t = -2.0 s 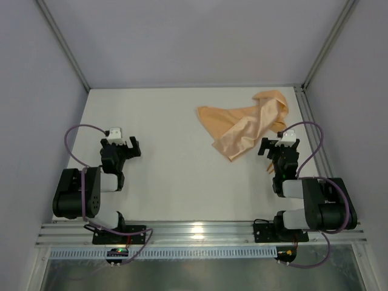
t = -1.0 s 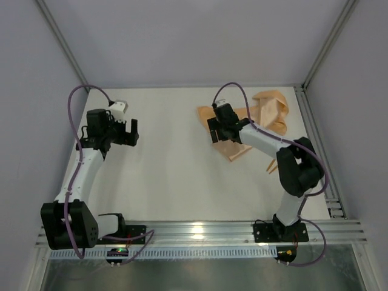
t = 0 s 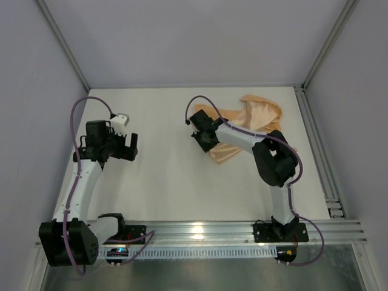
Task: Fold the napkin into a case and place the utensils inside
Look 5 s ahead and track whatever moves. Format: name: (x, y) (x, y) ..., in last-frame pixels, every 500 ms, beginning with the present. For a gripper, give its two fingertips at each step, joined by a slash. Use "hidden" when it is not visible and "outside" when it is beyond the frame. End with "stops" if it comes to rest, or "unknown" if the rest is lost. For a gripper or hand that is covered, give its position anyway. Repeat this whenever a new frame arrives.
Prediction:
peach cloth napkin: (239, 126) (191, 163) (188, 172) (188, 172) (178, 129) (170, 84) (181, 117) (187, 165) (189, 163) (189, 157) (190, 155)
robot's left gripper: (118, 147)/(137, 152) (117, 147)/(137, 153) (136, 161)/(147, 175) (129, 165)/(135, 180) (130, 158)/(130, 158) (94, 64)/(94, 64) (121, 148)/(121, 148) (120, 187)/(120, 187) (126, 175)/(126, 175) (138, 138)/(138, 138) (141, 135)/(141, 135)
robot's right gripper: (206, 149)/(206, 149) (171, 156)/(171, 156) (216, 161)/(216, 161) (218, 157)/(218, 157) (218, 128)/(218, 128) (243, 24)/(243, 24) (230, 148)/(230, 148) (231, 180)/(231, 180) (236, 174)/(236, 174) (240, 150)/(240, 150) (240, 143)/(240, 143)

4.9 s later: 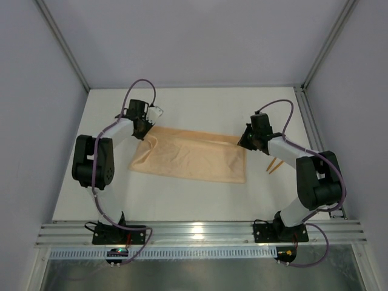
peach cloth napkin: (190, 155) (191, 155) (193, 154) (195, 152) (196, 152) (196, 152) (196, 152) (195, 154) (194, 155) (198, 156) (185, 156)
robot's left gripper: (141, 135)/(141, 135) (144, 130)/(144, 130) (138, 129)/(139, 129) (137, 127)/(144, 132) (138, 141)/(145, 145) (138, 155)/(143, 159) (136, 162)/(141, 165) (134, 165)/(140, 169) (134, 167)/(140, 171) (135, 167)/(142, 171) (136, 171)/(142, 175)
robot's right gripper: (240, 144)/(240, 144) (244, 143)/(244, 143) (249, 144)/(249, 144) (246, 139)/(246, 139) (241, 137)/(249, 140) (246, 130)/(259, 134) (242, 173)/(244, 174) (249, 173)/(259, 177) (243, 175)/(248, 179) (253, 172)/(253, 172) (197, 154)/(197, 154)

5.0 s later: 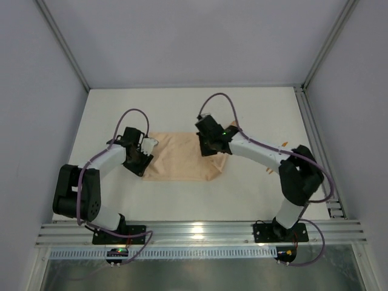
peach cloth napkin: (186, 156) (173, 156) (168, 157) (165, 159) (164, 160) (164, 160) (165, 162) (166, 162) (166, 162) (172, 171) (172, 172)
robot's left gripper: (136, 171)/(142, 175) (134, 171)/(140, 175) (134, 172)/(136, 173) (135, 172)/(136, 172) (126, 168)/(131, 169) (132, 168)/(138, 171) (132, 178)/(137, 181) (130, 173)/(137, 177) (131, 176)/(137, 180) (135, 174)/(141, 178) (134, 162)/(141, 166)
robot's right gripper: (204, 153)/(204, 153) (157, 172)/(157, 172) (148, 172)/(148, 172) (142, 174)/(142, 174) (138, 177)/(148, 174) (179, 163)/(180, 163) (186, 182)/(186, 182) (195, 143)/(204, 144) (193, 147)/(194, 147) (203, 165)/(207, 166) (191, 125)/(197, 124)

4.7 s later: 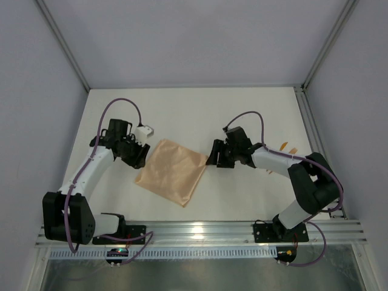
robot's left gripper: (138, 161)/(145, 165) (128, 172)/(135, 175) (127, 174)/(134, 177) (127, 174)/(134, 177) (127, 174)/(134, 177) (127, 174)/(134, 178) (127, 175)/(134, 178) (127, 174)/(134, 177) (127, 174)/(134, 177) (131, 174)/(139, 178) (136, 179)/(143, 185)
robot's right gripper: (207, 163)/(217, 165) (172, 122)/(177, 120) (165, 141)/(168, 140) (164, 145)/(165, 144) (165, 146)/(166, 145) (163, 149)/(166, 147) (167, 150)/(167, 150) (171, 166)/(171, 166) (184, 197)/(184, 197) (186, 200)/(186, 200) (187, 206)/(189, 198)

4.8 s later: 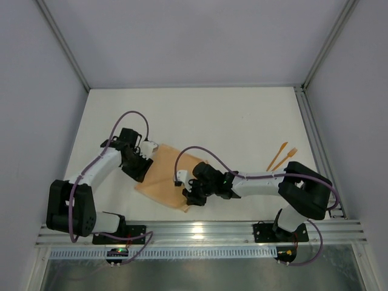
peach cloth napkin: (172, 176) (172, 176) (172, 176) (172, 176) (172, 176) (171, 174) (172, 168) (173, 163) stops
robot's left gripper: (136, 176)/(143, 181) (136, 180)/(142, 185) (136, 178)/(142, 183) (135, 184)/(141, 190) (136, 182)/(142, 187) (136, 181)/(142, 186) (138, 166)/(148, 179) (146, 177)/(145, 195) (145, 179)/(143, 192) (147, 180)/(146, 192) (169, 174)/(167, 192)
robot's right gripper: (187, 204)/(188, 201) (189, 209)/(190, 199) (185, 204)/(186, 202) (188, 198)/(189, 196) (204, 168)/(216, 168) (203, 161)/(203, 161) (192, 136)/(199, 138) (205, 159)/(214, 161) (200, 180)/(209, 181) (196, 181)/(200, 182) (198, 182)/(198, 182)

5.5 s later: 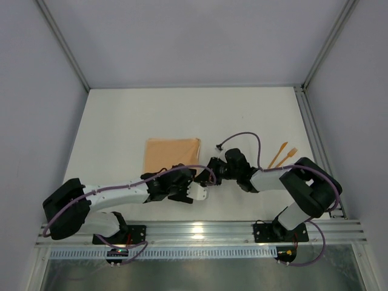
peach cloth napkin: (172, 162) (174, 164) (176, 165) (176, 166) (176, 166) (176, 166) (176, 166) (177, 167) (179, 167) (180, 167) (182, 167)
robot's left gripper: (183, 171)/(181, 189) (184, 175)/(184, 188) (185, 180)/(185, 180) (183, 182)/(183, 182) (183, 181)/(183, 181) (184, 181)/(184, 181) (183, 180)/(183, 183) (173, 181)/(174, 188) (156, 184)/(157, 191) (151, 188)/(152, 190) (153, 188)/(153, 188)
robot's right gripper: (194, 180)/(194, 180) (194, 177)/(194, 177) (195, 179)/(198, 181) (210, 168)/(217, 171) (202, 176)/(210, 183) (191, 176)/(197, 182) (191, 178)/(191, 178) (190, 175)/(190, 175) (193, 176)/(193, 176) (194, 177)/(194, 177) (196, 178)/(196, 178)

